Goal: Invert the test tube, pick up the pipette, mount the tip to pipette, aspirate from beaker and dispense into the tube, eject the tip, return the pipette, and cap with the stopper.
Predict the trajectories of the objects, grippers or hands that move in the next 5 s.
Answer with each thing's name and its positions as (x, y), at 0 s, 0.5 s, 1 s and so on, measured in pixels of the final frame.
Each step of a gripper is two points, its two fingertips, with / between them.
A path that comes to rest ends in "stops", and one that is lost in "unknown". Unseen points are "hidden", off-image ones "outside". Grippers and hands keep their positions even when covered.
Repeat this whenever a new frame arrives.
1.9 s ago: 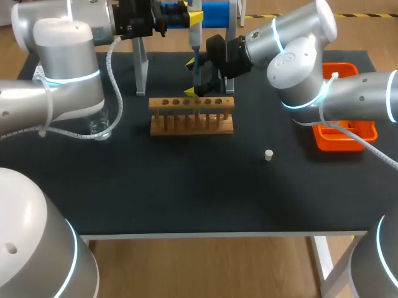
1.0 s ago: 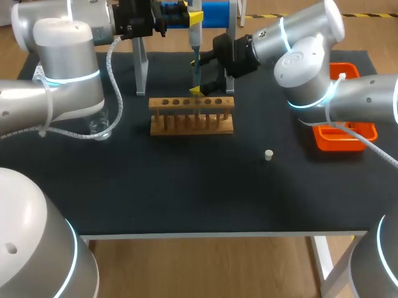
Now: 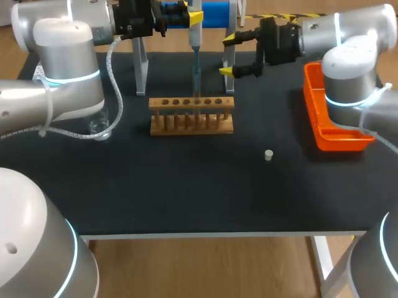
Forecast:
robot's right gripper: (219, 70)/(221, 44) (232, 39)/(237, 13) (230, 3)/outside outside outside outside outside outside outside outside outside

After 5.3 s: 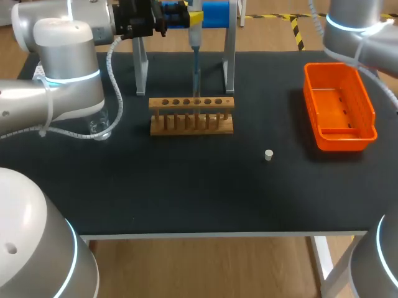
robot's left gripper: (200, 8)/(203, 13) (200, 8)/(203, 13) (200, 8)/(203, 13) (200, 8)/(203, 13) (200, 8)/(203, 13) (200, 8)/(203, 13) (200, 8)/(203, 13) (200, 8)/(203, 13) (200, 8)/(203, 13) (203, 4)/(205, 9) (206, 1)/(209, 7)
robot's right gripper: outside (237, 10)/outside (243, 59)/(236, 31) (225, 80)/(218, 55) (206, 86)/(200, 63) (192, 89)/(190, 68) (187, 96)/(187, 74) (186, 101)/(186, 78) stops

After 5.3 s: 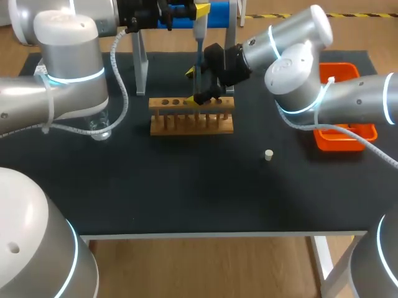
white and blue pipette: (200, 23) (202, 19) (203, 15) (203, 14) (196, 22) (189, 30) (184, 43) (189, 78) (192, 98) (195, 95) (196, 93)
robot's left gripper: outside/(210, 5) outside/(212, 1) outside outside outside outside (185, 20)/(189, 26) (190, 70)/(193, 76) (204, 75)/(207, 82) (203, 73)/(206, 80) (201, 73)/(204, 80)

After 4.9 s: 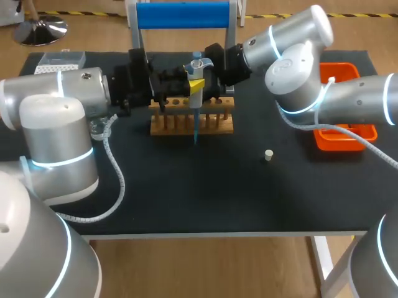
robot's right gripper: (184, 101)/(185, 79) (203, 99)/(203, 75) (221, 100)/(220, 73) (233, 100)/(230, 74) (228, 105)/(224, 79) (210, 106)/(207, 80) (197, 102)/(194, 77) (188, 103)/(187, 79) (182, 95)/(182, 83) (181, 94)/(181, 87) (184, 91)/(183, 84)

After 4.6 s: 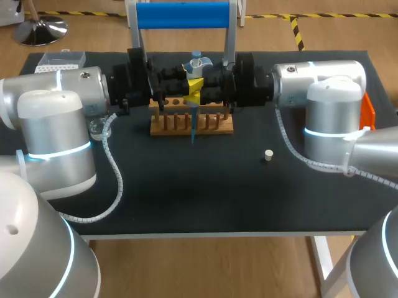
white and blue pipette: (195, 92) (201, 88) (221, 79) (248, 69) (257, 66) (278, 56) (307, 42) (338, 37) (360, 43) (369, 52) (371, 56)
robot's left gripper: (200, 72)/(203, 79) (199, 67)/(206, 85) (197, 63)/(207, 89) stops
robot's right gripper: (181, 94)/(181, 87) (186, 90)/(185, 83) (210, 80)/(209, 73) (243, 69)/(241, 62) (251, 67)/(248, 60) (254, 65)/(251, 58) (297, 48)/(293, 41) (330, 42)/(327, 35) (353, 46)/(350, 39) (360, 54)/(356, 48) (362, 58)/(358, 51)

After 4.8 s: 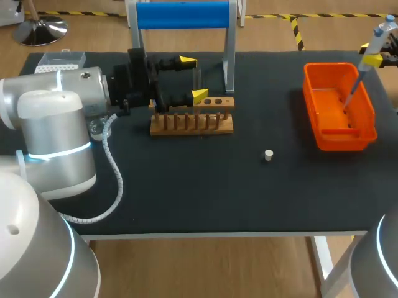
robot's left gripper: (197, 63)/(207, 89) (197, 63)/(207, 89) (197, 63)/(207, 89) (197, 63)/(207, 89) (210, 42)/(221, 68) (259, 13)/(272, 37) (304, 5)/(318, 29) (326, 12)/(331, 19) (331, 16)/(331, 16) (355, 10)/(355, 10) (369, 12)/(369, 12)

